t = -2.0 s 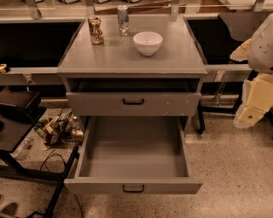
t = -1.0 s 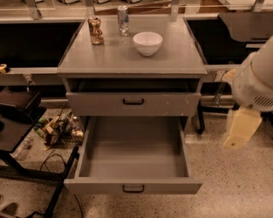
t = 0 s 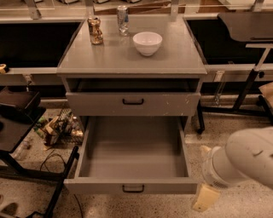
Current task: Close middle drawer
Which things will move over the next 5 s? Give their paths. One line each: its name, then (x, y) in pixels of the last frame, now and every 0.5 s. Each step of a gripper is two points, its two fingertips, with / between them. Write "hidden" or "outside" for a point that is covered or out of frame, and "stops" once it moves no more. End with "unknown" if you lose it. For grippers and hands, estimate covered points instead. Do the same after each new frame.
gray drawer with black handle: (134, 153) (134, 153) (134, 153) (134, 153) (134, 153) (134, 153) (134, 153) (134, 153) (134, 151) (134, 148) (134, 145)
robot gripper: (201, 147)/(197, 209) (190, 164)/(186, 213) (180, 180)/(176, 216) (170, 197)/(168, 216) (162, 215)/(165, 216) (158, 211)/(159, 216) (156, 198)/(156, 204) (155, 197)/(155, 201) (154, 194)/(154, 198) (153, 191)/(153, 195) (154, 186)/(153, 191)

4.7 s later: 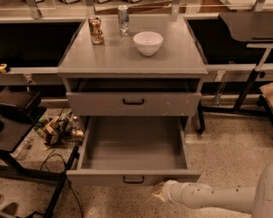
gray drawer with black handle: (134, 147) (134, 144) (134, 141) (134, 139) (134, 138) (134, 136) (134, 135) (134, 133) (134, 132) (134, 131) (134, 130)
robot gripper: (153, 190)/(153, 194) (154, 184)/(154, 189) (155, 179)/(154, 185) (157, 175)/(156, 180) (158, 172)/(157, 177) (157, 170)/(156, 175) (157, 169)/(157, 172) (157, 165)/(157, 168) (158, 163)/(157, 166) (159, 160)/(158, 163) (160, 158)/(159, 161)

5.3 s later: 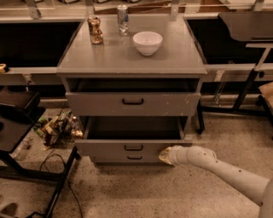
gray drawer with black handle: (134, 129) (134, 128) (134, 128) (134, 127) (134, 127) (134, 124) (134, 122) stops
robot gripper: (160, 155)/(159, 158) (161, 152)/(160, 155) (161, 150)/(160, 156) (162, 149)/(159, 158) (162, 148)/(159, 160) (165, 143)/(158, 162) (167, 139)/(158, 165) (165, 138)/(160, 156) (164, 138)/(161, 147) (162, 138)/(162, 141) (161, 141)/(161, 144)

